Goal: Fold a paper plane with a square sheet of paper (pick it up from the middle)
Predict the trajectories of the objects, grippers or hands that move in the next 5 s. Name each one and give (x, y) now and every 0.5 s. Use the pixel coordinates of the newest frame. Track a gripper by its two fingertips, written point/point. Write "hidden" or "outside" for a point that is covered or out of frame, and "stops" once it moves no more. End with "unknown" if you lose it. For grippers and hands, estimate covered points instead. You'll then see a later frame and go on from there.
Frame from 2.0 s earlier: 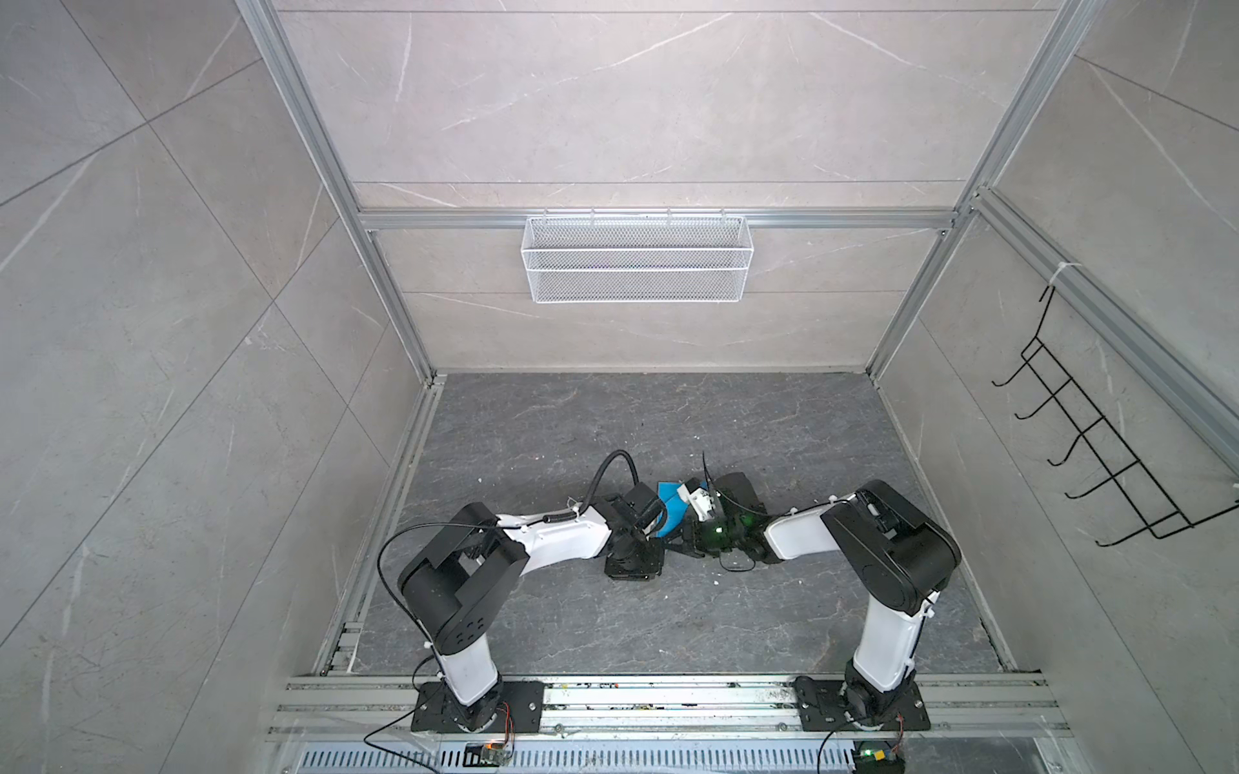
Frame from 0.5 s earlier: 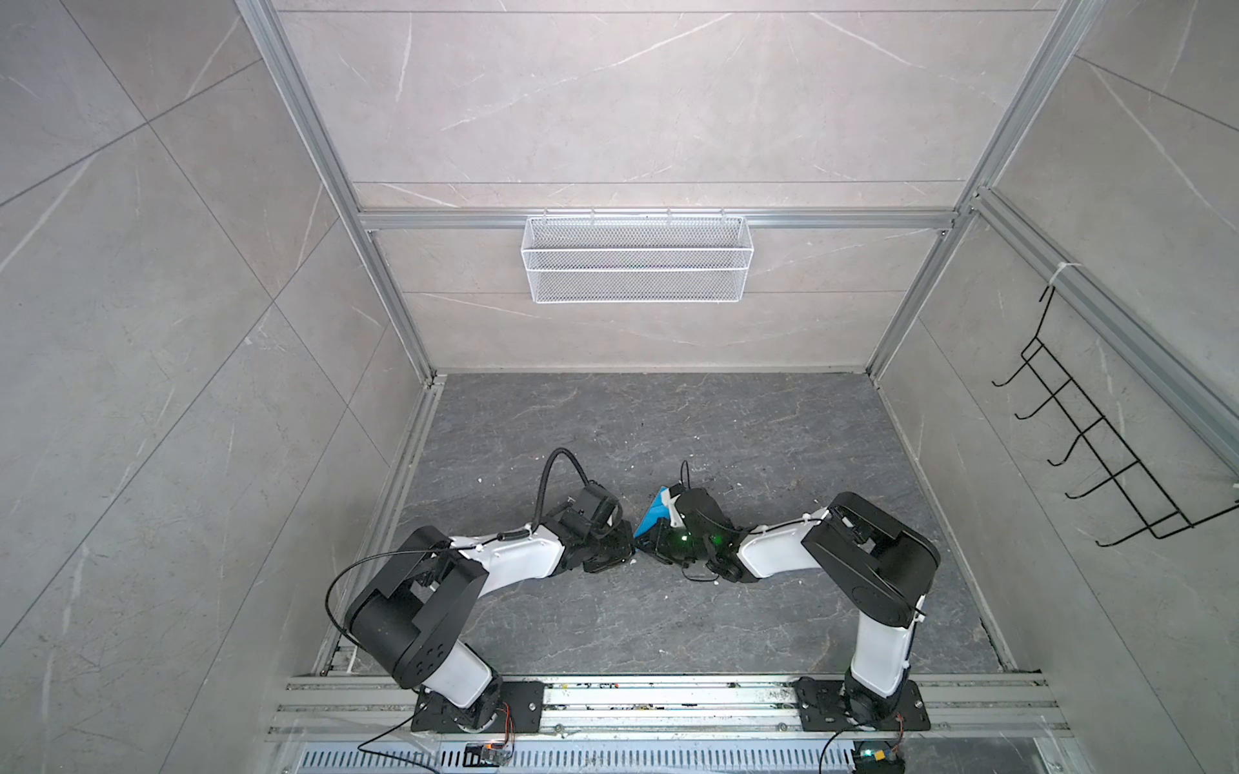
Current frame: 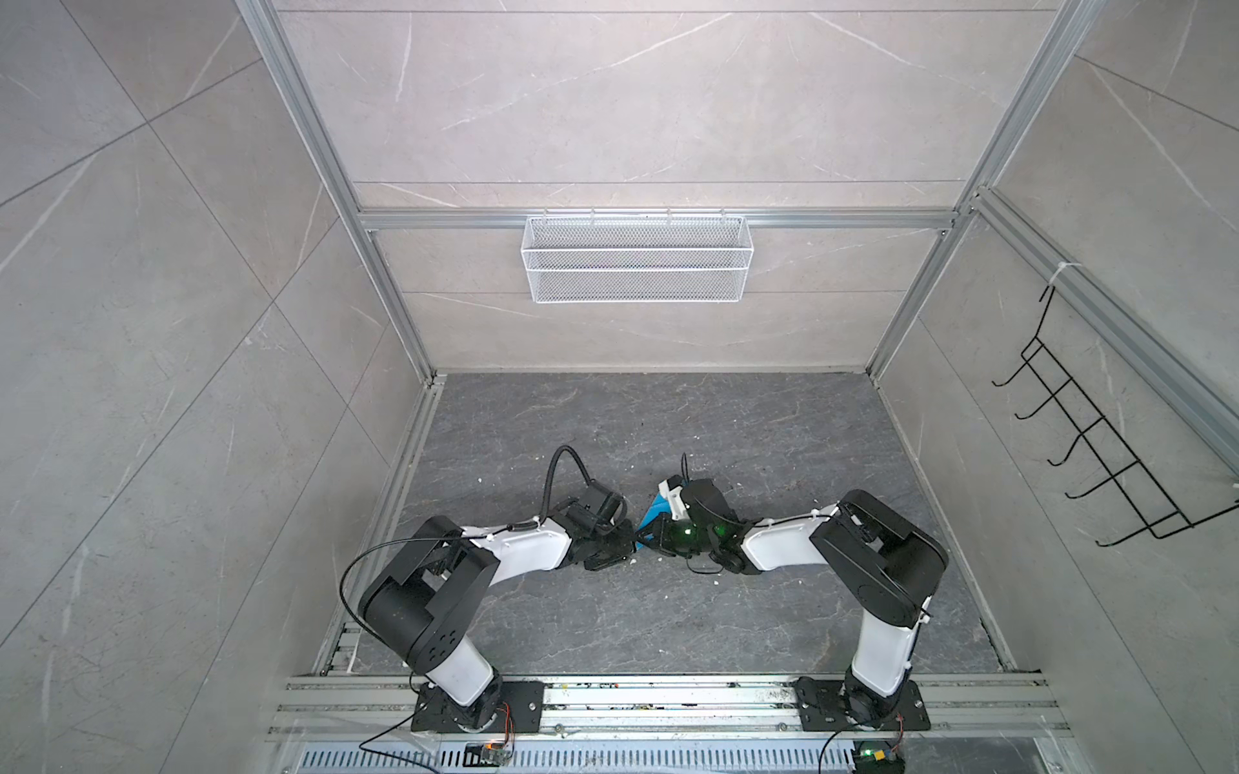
robot's left gripper: (632, 548)/(632, 548) (630, 548)/(631, 547) (637, 545)/(638, 545) (640, 541)/(641, 541) (640, 541)/(640, 541) (639, 541)/(640, 541) (639, 541)/(640, 541) (639, 541)/(640, 541) (640, 541)/(642, 540) (591, 497)/(624, 488) (530, 514)/(575, 499)
robot's right gripper: (635, 536)/(637, 537) (646, 534)/(648, 534) (646, 533)/(647, 533) (646, 530)/(648, 531) (675, 506)/(677, 507) (688, 498)/(690, 499) (656, 520)/(658, 520) (662, 525)/(664, 526) (704, 500)/(708, 502) (673, 514)/(700, 521) (641, 518)/(670, 529)

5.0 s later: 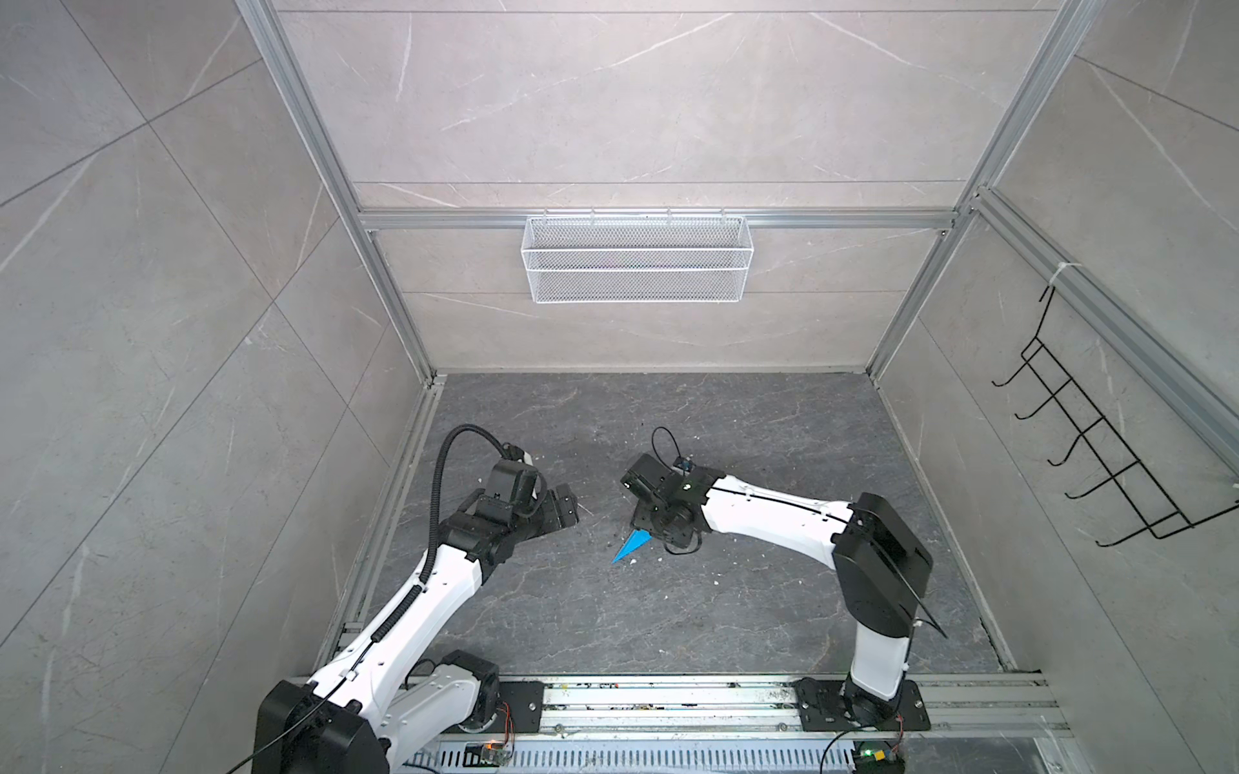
blue folded paper plane: (658, 519) (658, 519) (655, 520) (639, 521) (625, 524) (627, 533) (629, 534) (629, 534) (633, 522) (638, 503) (643, 487)
robot's left gripper: (531, 514)/(576, 499) (530, 517)/(575, 503) (530, 517)/(575, 503) (529, 518)/(574, 503) (552, 519)/(591, 504) (602, 541)/(629, 531) (607, 537)/(627, 529) (619, 528)/(638, 521) (618, 541)/(635, 536) (629, 515)/(630, 515) (641, 474)/(642, 474)
robot's right gripper: (641, 519)/(670, 530) (652, 519)/(671, 527) (659, 527)/(671, 532) (660, 515)/(661, 515) (633, 528)/(634, 528) (635, 529)/(636, 530) (638, 533)/(639, 533) (637, 535)/(638, 535) (637, 535)/(639, 535) (649, 508)/(669, 514) (720, 471)/(758, 478)

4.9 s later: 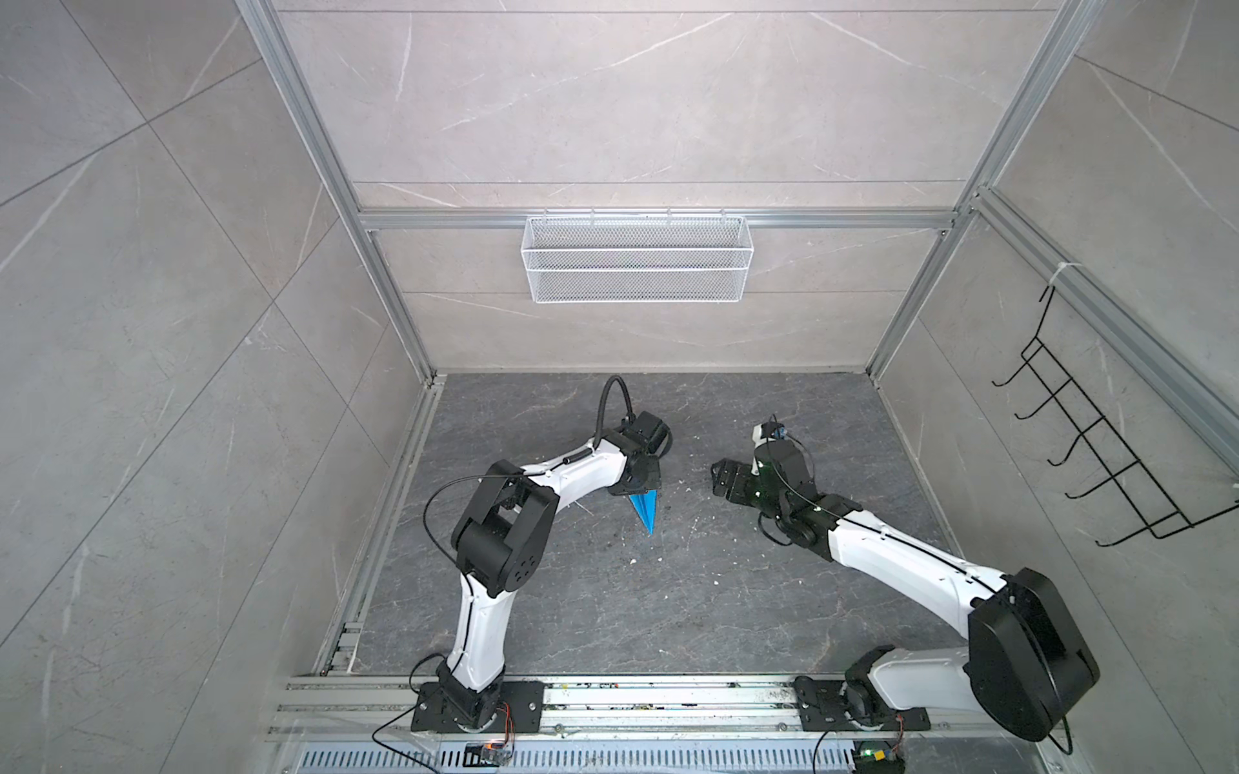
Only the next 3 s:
robot's left gripper: (641, 479)/(641, 479) (641, 471)/(648, 471) (630, 455)/(653, 454) (480, 479)/(528, 458) (447, 511)/(494, 494) (468, 495)/(514, 489) (467, 490)/(513, 484)
robot's right gripper: (712, 468)/(749, 476) (727, 476)/(766, 484) (740, 466)/(787, 476) (793, 467)/(845, 478) (787, 476)/(836, 479) stops

